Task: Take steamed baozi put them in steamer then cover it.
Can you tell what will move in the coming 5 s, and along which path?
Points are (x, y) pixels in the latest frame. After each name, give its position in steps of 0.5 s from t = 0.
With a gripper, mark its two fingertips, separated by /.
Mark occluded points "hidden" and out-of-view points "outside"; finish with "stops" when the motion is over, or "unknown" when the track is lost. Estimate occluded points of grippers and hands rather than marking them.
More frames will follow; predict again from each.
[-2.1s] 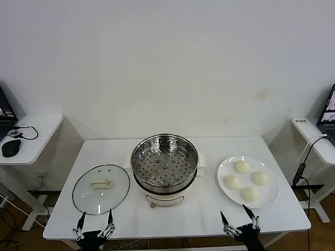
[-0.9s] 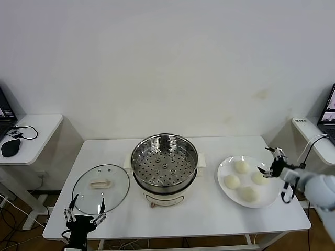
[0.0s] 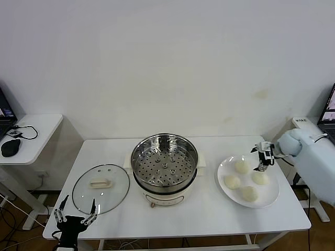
white baozi: (242, 167) (242, 167) (241, 166) (238, 153) (234, 141) (201, 129) (174, 137) (166, 145) (164, 147) stops
robot's left gripper: (66, 187)/(92, 191) (63, 186)/(88, 190) (62, 187)/(88, 190) (63, 186)/(88, 189) (64, 183)/(90, 187) (62, 181)/(88, 184) (59, 177)/(86, 181) (59, 174)/(86, 178) (59, 174)/(86, 178) (58, 174)/(86, 178) (58, 169)/(86, 174)
robot's right gripper: (249, 146)/(251, 163) (241, 150)/(244, 166) (239, 153)/(241, 165) (240, 150)/(242, 161) (227, 126)/(229, 138) (189, 113)/(194, 126) (164, 132)/(172, 143) (154, 139)/(165, 147) (154, 141)/(166, 148) (155, 136)/(170, 147) (183, 123)/(194, 140)

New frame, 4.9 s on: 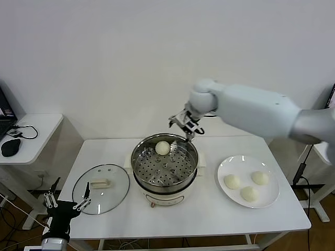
white baozi: (232, 181) (232, 181) (232, 181) (232, 181) (231, 181) (234, 177) (236, 160) (216, 140) (178, 140) (155, 153) (147, 161)
robot's left gripper: (57, 170)/(85, 175) (61, 167)/(89, 172) (64, 169)/(91, 175) (63, 171)/(90, 176) (62, 172)/(89, 177) (62, 172)/(89, 177) (65, 168)/(92, 174) (65, 167)/(92, 172) (60, 167)/(88, 172) stops
robot's right gripper: (174, 123)/(186, 139) (220, 134)/(228, 153) (234, 159)/(241, 177) (230, 165)/(236, 183) (227, 168)/(231, 183) (231, 167)/(234, 180) (235, 148)/(239, 161) (209, 122)/(213, 136) (168, 131)/(171, 146) (148, 147)/(150, 160) (144, 148)/(146, 165)

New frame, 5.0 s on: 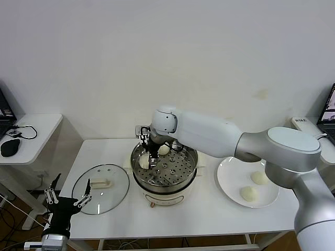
white baozi: (250, 194) (250, 194) (250, 194) (250, 194) (250, 194) (249, 194) (248, 192) (249, 182) (242, 156) (210, 133) (176, 145)
robot's left gripper: (58, 166)/(87, 171) (59, 166)/(87, 171) (64, 164)/(92, 170) (68, 168)/(95, 174) (68, 171)/(95, 177) (67, 171)/(94, 177) (65, 171)/(93, 177) (67, 170)/(94, 176) (69, 167)/(96, 174) (65, 169)/(92, 175) (58, 169)/(86, 175)
robot's right gripper: (144, 148)/(146, 165) (159, 136)/(165, 155) (204, 135)/(212, 154) (241, 157)/(249, 177) (251, 174)/(258, 193) (248, 178)/(254, 197) (245, 181)/(250, 195) (248, 170)/(252, 184) (238, 141)/(242, 155) (201, 117)/(206, 131) (166, 138)/(174, 152)

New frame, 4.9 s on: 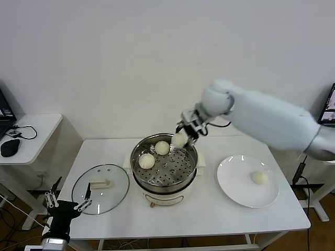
white baozi: (179, 140) (162, 164) (161, 175) stops
white baozi: (260, 178) (260, 178) (260, 178) (260, 178) (260, 178) (260, 178) (260, 178) (260, 178) (260, 178) (260, 177) (256, 169)
robot's left gripper: (59, 169)/(87, 175) (56, 169)/(85, 173) (56, 168)/(85, 173) (56, 169)/(85, 173) (56, 166)/(85, 170) (62, 163)/(89, 168) (65, 164)/(93, 171) (61, 166)/(89, 172) stops
robot's right gripper: (171, 133)/(179, 146) (154, 157)/(166, 168) (152, 170)/(166, 178) (150, 168)/(169, 178) (163, 143)/(179, 158) (215, 133)/(224, 151) (253, 148)/(259, 167) (263, 159)/(267, 177) (260, 163)/(263, 180) (259, 166)/(261, 179) (261, 157)/(263, 169)

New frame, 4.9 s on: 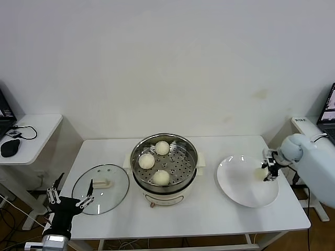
white baozi: (261, 174) (237, 153) (213, 132) (190, 146) (180, 156) (179, 161) stops
robot's left gripper: (61, 165)/(89, 171) (65, 163)/(93, 170) (66, 163)/(93, 170) (62, 164)/(90, 170) (61, 164)/(89, 170) (60, 163)/(88, 169) (60, 163)/(88, 168) (59, 163)/(88, 168) (65, 166)/(92, 171) (62, 170)/(85, 178) (85, 174)/(94, 186)
robot's right gripper: (261, 161)/(263, 173) (250, 133)/(252, 146) (209, 122)/(212, 136) (183, 137)/(186, 152) (178, 148)/(179, 162) (179, 149)/(179, 163) (177, 139)/(177, 158) (178, 124)/(172, 144) (202, 115)/(185, 130) (255, 143)/(233, 148) (286, 174)/(261, 174)

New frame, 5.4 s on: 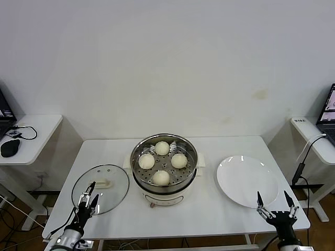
glass lid with cream handle: (101, 189) (101, 189) (101, 189) (101, 189) (101, 188) (100, 187) (97, 185) (93, 184) (73, 176) (96, 168) (119, 160)
robot's left gripper: (93, 174)/(97, 187) (92, 166)/(95, 179) (94, 160)/(97, 173) (94, 157)/(97, 170) (96, 155)/(99, 168) (97, 159)/(98, 166) (97, 162)/(97, 164) (91, 158)/(91, 159) (71, 148)/(71, 149) (78, 133)/(79, 135) (115, 125)/(115, 127)
robot's right gripper: (292, 185)/(266, 184) (290, 192)/(264, 191) (290, 195)/(264, 193) (289, 196)/(263, 194) (287, 197)/(262, 195) (285, 197)/(260, 195) (283, 197)/(258, 195) (278, 194)/(253, 194) (272, 192)/(248, 192) (268, 192)/(245, 192) (267, 191)/(243, 191)

